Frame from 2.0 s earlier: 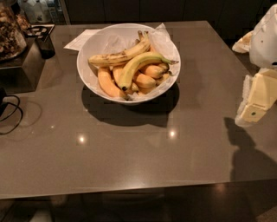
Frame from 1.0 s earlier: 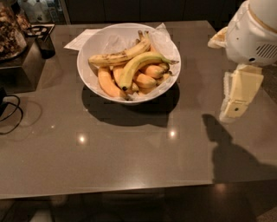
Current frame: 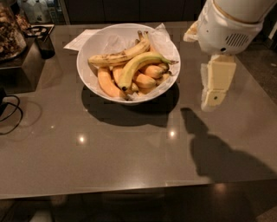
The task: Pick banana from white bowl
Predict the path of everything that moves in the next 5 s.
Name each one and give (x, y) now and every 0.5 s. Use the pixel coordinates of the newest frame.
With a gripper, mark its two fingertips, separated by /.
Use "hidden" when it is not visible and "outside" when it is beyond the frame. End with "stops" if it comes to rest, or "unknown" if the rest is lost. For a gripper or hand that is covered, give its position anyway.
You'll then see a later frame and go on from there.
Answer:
robot gripper: (207, 109)/(185, 39) (197, 96)/(174, 30) (190, 90)/(169, 29) (178, 82)/(160, 28) (167, 74)/(150, 27) (160, 70)/(149, 36) (158, 69)/(148, 41) (155, 70)/(147, 44) (152, 70)/(145, 49) (151, 72)/(144, 50) (150, 74)/(144, 52)

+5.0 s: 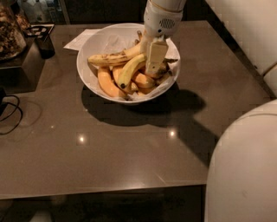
yellow-green banana: (140, 63) (139, 64) (139, 64) (138, 64) (138, 64) (139, 63) (141, 58) (140, 55) (138, 46) (133, 41) (129, 38)
robot gripper: (150, 74)/(144, 52) (151, 77)/(143, 53) (150, 76)/(143, 53) (148, 70)/(143, 54) (148, 65)/(144, 55) (148, 62)/(144, 52) (151, 54)/(147, 42) (150, 51)/(145, 39) (146, 40)/(141, 27) (142, 34)/(136, 20) (138, 31)/(132, 17)

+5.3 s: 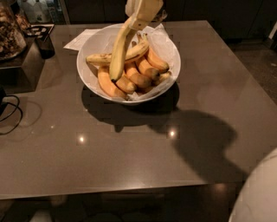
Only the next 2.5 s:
yellow-green banana: (127, 36) (121, 35) (116, 37) (112, 41) (107, 45) (103, 46)
robot gripper: (136, 29)/(129, 14) (130, 27)/(123, 13) (126, 29)/(119, 14) (122, 33)/(115, 18) (117, 36)/(110, 20) (113, 37)/(106, 21)

